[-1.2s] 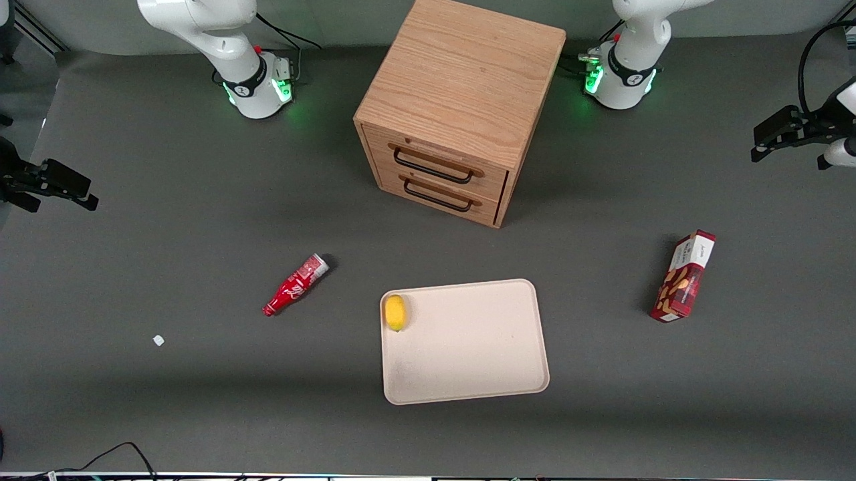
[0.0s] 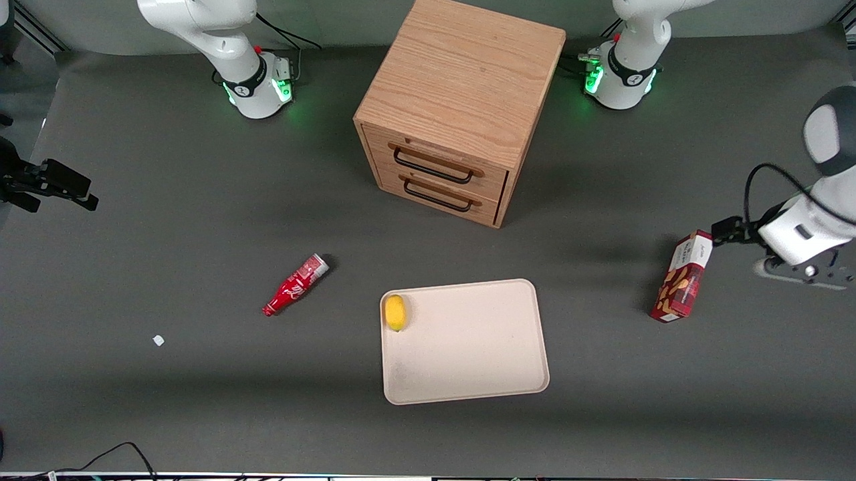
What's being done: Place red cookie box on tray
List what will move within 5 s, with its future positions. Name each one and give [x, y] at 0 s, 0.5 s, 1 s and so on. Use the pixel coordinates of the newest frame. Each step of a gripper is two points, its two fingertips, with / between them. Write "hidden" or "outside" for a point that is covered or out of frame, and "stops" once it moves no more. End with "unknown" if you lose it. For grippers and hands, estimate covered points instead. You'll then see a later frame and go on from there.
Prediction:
red cookie box: [683, 277] [683, 277] [683, 277] [683, 277] [685, 276] [696, 271] [706, 265] [623, 282] [551, 305] [529, 316] [530, 324]
gripper: [716, 242]/[766, 250] [678, 268]/[720, 280] [671, 276]/[709, 287] [668, 276]/[698, 285] [677, 280]/[685, 283] [697, 276]/[706, 278] [698, 271]/[708, 272] [611, 288]/[620, 288] [539, 316]/[547, 315] [520, 324]/[527, 323] [525, 330]/[533, 330]

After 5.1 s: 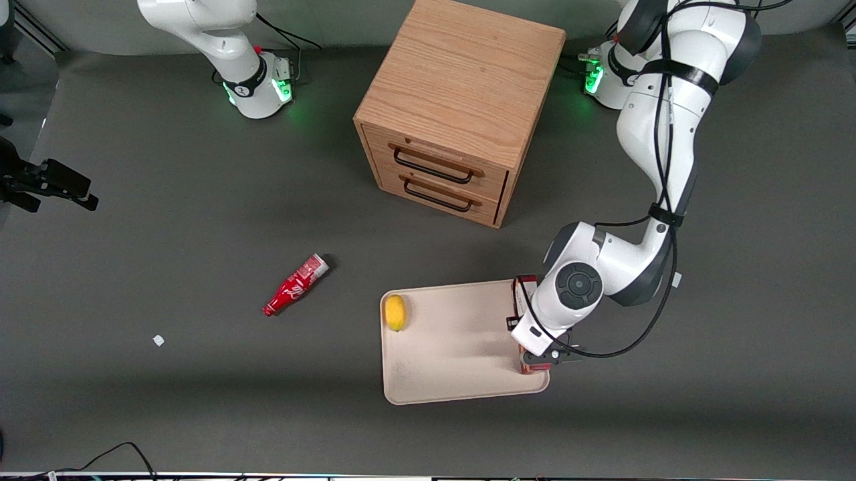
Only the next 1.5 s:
gripper: [525, 330]/[533, 330] [512, 337]/[542, 332] [529, 349]/[569, 342] [593, 291]/[639, 281]

